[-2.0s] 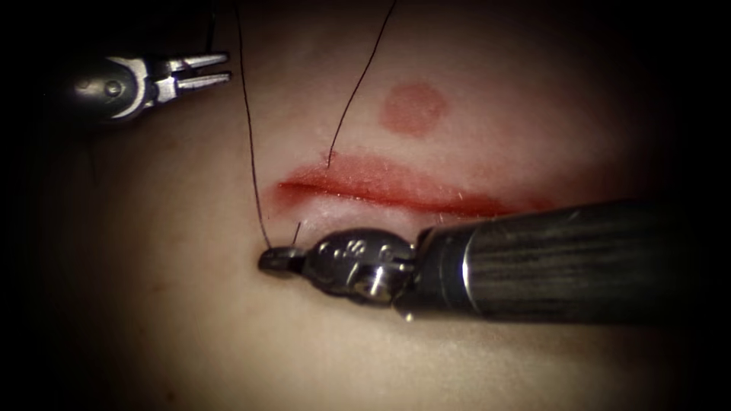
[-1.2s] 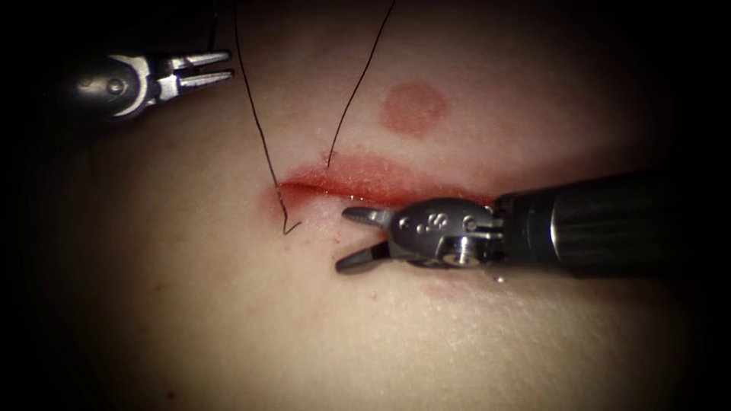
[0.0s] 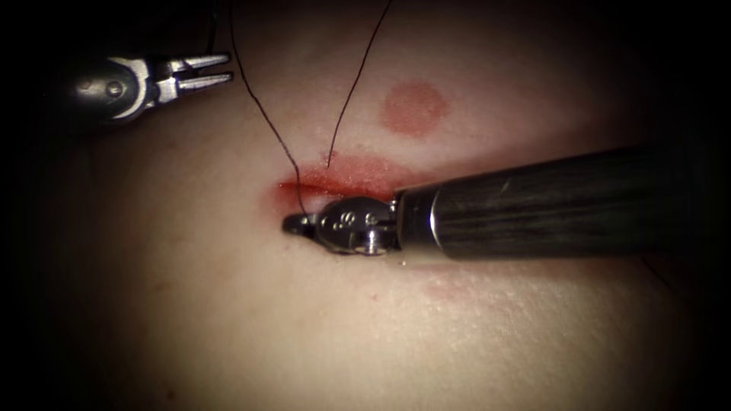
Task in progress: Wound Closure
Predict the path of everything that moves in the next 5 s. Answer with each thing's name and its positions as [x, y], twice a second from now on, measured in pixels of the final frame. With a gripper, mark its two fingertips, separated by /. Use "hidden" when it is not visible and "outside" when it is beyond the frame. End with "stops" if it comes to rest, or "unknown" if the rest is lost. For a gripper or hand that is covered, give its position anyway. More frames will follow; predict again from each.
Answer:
curved suture needle: [212, 29] [213, 28] [214, 28] [214, 27] [212, 27] [208, 26] [198, 22] [202, 23] stops
black suture thread: [305, 112] [320, 121] [336, 131] [350, 138] [361, 139] [368, 138] [366, 134] [365, 132] [362, 125] [386, 140] [399, 186]
left gripper: [228, 58]/[232, 76] [230, 57]/[233, 76] [231, 56]/[233, 75] [231, 55]/[234, 74] [228, 55]/[231, 75] [223, 55]/[226, 74] [213, 50]/[216, 69] [217, 52]/[220, 71] stops
right gripper: [283, 220]/[282, 228] [318, 213]/[313, 239] [352, 205]/[345, 250] [387, 206]/[378, 265] [423, 243]/[418, 302] [439, 274]/[436, 330] [371, 264]/[364, 313] [311, 211]/[302, 258] [296, 203]/[288, 241] [320, 265]/[318, 272] [377, 350]/[377, 361]

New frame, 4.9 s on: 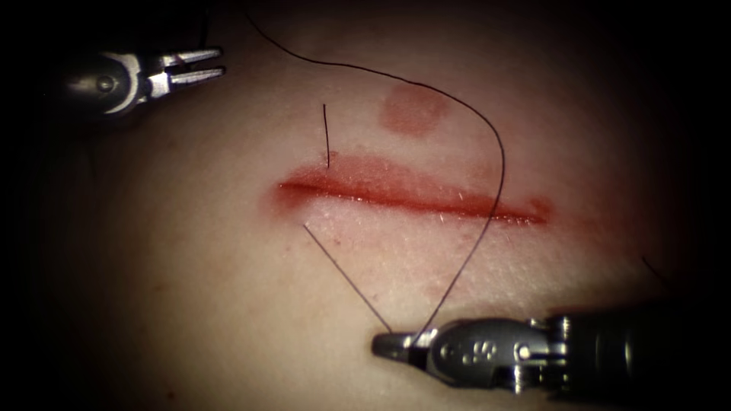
curved suture needle: [204, 24] [209, 26] [214, 43] [220, 58] [232, 62] [243, 66] [247, 67] [247, 68] [248, 69] [248, 69] [259, 74]
black suture thread: [403, 177] [382, 223] [400, 204] [416, 192] [421, 208] [426, 225] [426, 225] [426, 225] [424, 226] [428, 218] [476, 178]
left gripper: [220, 53]/[224, 72] [225, 55]/[228, 73] [229, 78]/[232, 97] [236, 98]/[238, 116] [249, 102]/[250, 120] [262, 106]/[263, 124] [265, 108]/[266, 127] [265, 109]/[267, 127] [265, 110]/[267, 128] [265, 111]/[267, 129] [277, 116]/[279, 134]
right gripper: [373, 340]/[372, 348] [392, 389]/[394, 409] [422, 332]/[416, 379] [462, 286]/[449, 353] [546, 283]/[528, 347] [629, 280]/[607, 341] [349, 241]/[319, 296] [334, 231]/[308, 281] [349, 235]/[330, 272] [396, 276]/[395, 283] outside

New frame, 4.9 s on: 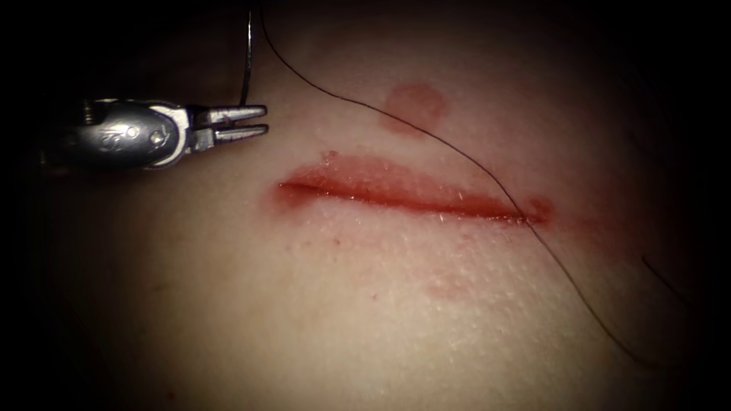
curved suture needle: [249, 70] [299, 90] [369, 148] [390, 168] [379, 162] [367, 156] [363, 155] [361, 155] [364, 156] stops
black suture thread: [475, 177] [480, 183] [496, 188] [500, 188] [495, 185] [490, 181] [493, 185] [499, 191] stops
left gripper: [266, 111]/[268, 129] [320, 136]/[321, 154] [391, 200]/[391, 219] [412, 222]/[412, 241] [400, 216]/[400, 235] [388, 209]/[388, 228] [384, 208]/[384, 227] [382, 207]/[382, 227] [385, 208]/[384, 227] stops
right gripper: outside outside [556, 91]/[535, 140] outside outside outside [635, 140]/[630, 183] [566, 171]/[546, 214] [535, 168]/[522, 216] [502, 129]/[487, 171] [466, 83]/[445, 117]

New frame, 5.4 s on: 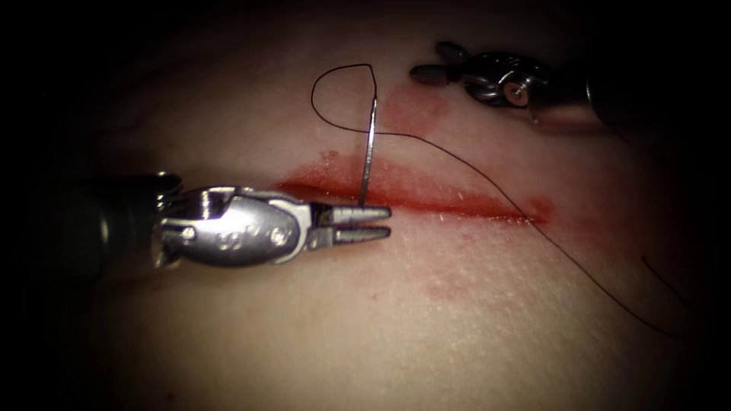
curved suture needle: [369, 161] [373, 158] [378, 161] [380, 167] [375, 163] [369, 160] [371, 166] [375, 173] [378, 181] [380, 181] [373, 170]
black suture thread: [503, 192] [505, 189] [507, 187] [509, 187] [508, 186] [506, 184] [507, 185] [508, 184] [510, 183] [509, 179] [502, 166]
left gripper: [391, 213]/[391, 232] [392, 215]/[390, 235] [394, 222]/[390, 240] [395, 228]/[391, 244] [390, 224]/[386, 240] [384, 219]/[380, 234] [388, 223]/[385, 238] [391, 230]/[387, 245] [395, 237]/[389, 252] [385, 225]/[379, 258] [338, 196]/[333, 255]
right gripper: [436, 47]/[411, 73] [434, 137]/[418, 166] [412, 137]/[403, 162] [388, 123]/[381, 146] [387, 128]/[378, 150] [392, 133]/[383, 158] [377, 135]/[368, 160] [369, 139]/[363, 157] [361, 143]/[358, 154] [356, 138]/[355, 145] [347, 120]/[346, 129]

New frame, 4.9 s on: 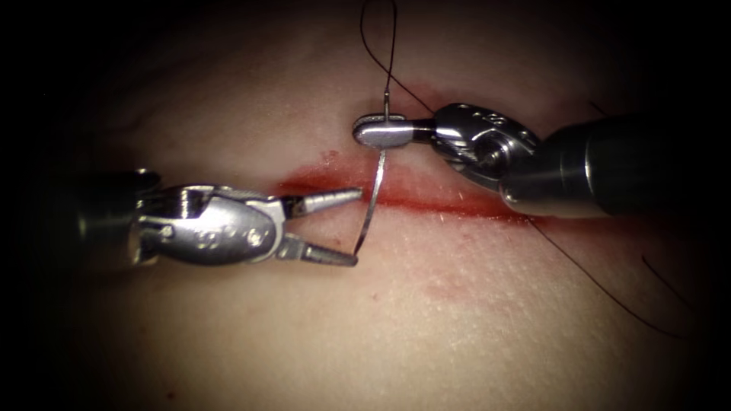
curved suture needle: [379, 174] [349, 150] [330, 110] [338, 112] [337, 120] [330, 128] [323, 134] [319, 145] [315, 156] [316, 156] [324, 138]
black suture thread: [506, 171] [492, 143] [496, 114] [492, 115] [490, 118] [483, 121] [479, 125] [476, 131] [473, 138] [473, 140] [476, 135]
left gripper: [362, 193]/[356, 261] [274, 206]/[271, 232] [307, 200]/[307, 212] [314, 208]/[314, 220] [312, 208]/[313, 221] [311, 208]/[311, 222] [311, 209]/[311, 223] [310, 210]/[310, 224] [310, 211]/[310, 224] [310, 213]/[310, 227] [313, 219]/[313, 232]
right gripper: [355, 124]/[354, 132] [318, 100]/[315, 112] [292, 69]/[291, 82] [298, 79]/[299, 94] [296, 87]/[296, 104] [288, 97]/[288, 113] [280, 103]/[281, 119] [278, 116]/[279, 131] [276, 128]/[278, 142] [279, 127]/[280, 141] [288, 104]/[288, 121]

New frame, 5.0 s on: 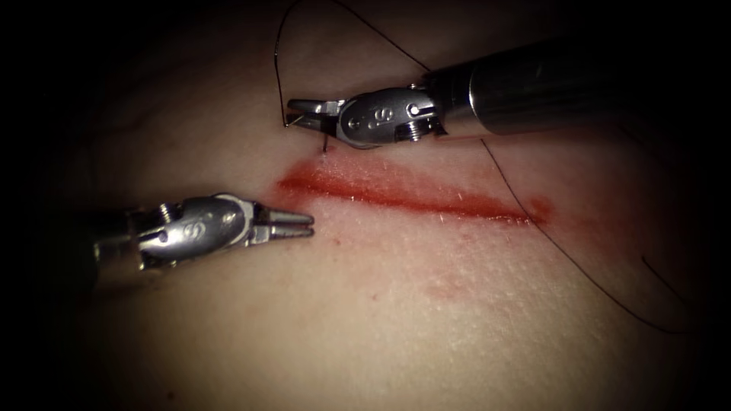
curved suture needle: [324, 138] [324, 139] [324, 139] [323, 139] [321, 142] [319, 148] [315, 170] [324, 194] [326, 197] [316, 188] [316, 183]
black suture thread: [476, 135] [479, 136] [482, 138] [485, 139] [482, 143] [478, 150] [481, 155] [481, 164] [477, 175] [471, 185] [463, 188]
left gripper: [313, 219]/[313, 232] [314, 225]/[314, 237] [314, 231]/[314, 242] [315, 237]/[315, 248] [315, 237]/[315, 248] [312, 237]/[312, 247] [303, 235]/[302, 245] [295, 234]/[294, 244] [291, 233]/[291, 244] [288, 232]/[288, 242] [281, 239]/[281, 249]
right gripper: [288, 104]/[288, 121] [292, 99]/[290, 115] [295, 93]/[293, 108] [299, 88]/[296, 102] [298, 94]/[293, 106] [298, 100]/[294, 111] [295, 120]/[292, 130] [292, 147]/[289, 156] [303, 153]/[297, 166] [321, 147]/[311, 167] [363, 129]/[352, 150]

